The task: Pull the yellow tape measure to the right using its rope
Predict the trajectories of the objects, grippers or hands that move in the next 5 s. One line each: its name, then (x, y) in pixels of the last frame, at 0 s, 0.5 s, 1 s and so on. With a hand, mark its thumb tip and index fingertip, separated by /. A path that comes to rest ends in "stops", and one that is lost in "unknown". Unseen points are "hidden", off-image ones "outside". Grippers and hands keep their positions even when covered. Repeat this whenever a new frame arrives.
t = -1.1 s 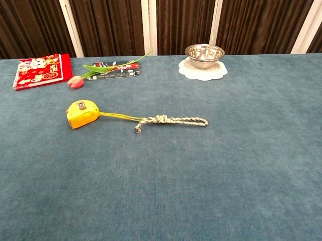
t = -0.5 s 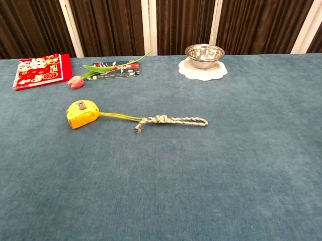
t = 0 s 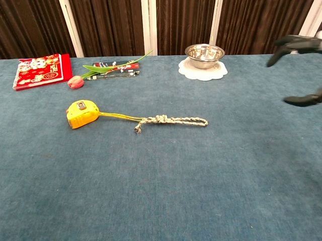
yellow tape measure: (82, 114) (82, 114) (82, 114) (82, 114) (82, 114) (82, 114) (82, 114) (88, 114) (105, 116) (146, 116) (209, 114)
knotted white braided rope: (169, 121) (169, 121) (169, 121) (169, 121) (169, 121) (169, 121) (169, 121) (175, 116) (193, 105) (235, 91) (287, 74)
robot hand: (285, 100)/(268, 65) (215, 109)/(210, 96) (201, 123)/(199, 113) (201, 126)/(199, 120) (200, 126)/(199, 122) (200, 125)/(200, 123) (201, 125)/(202, 122) (209, 117)/(210, 115) (231, 101)/(231, 98) (261, 86)/(262, 84) outside

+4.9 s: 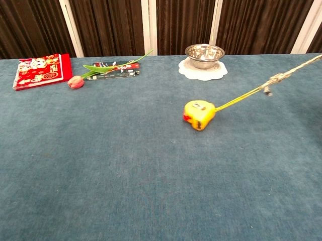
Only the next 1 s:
yellow tape measure: (199, 114) (248, 111) (268, 109)

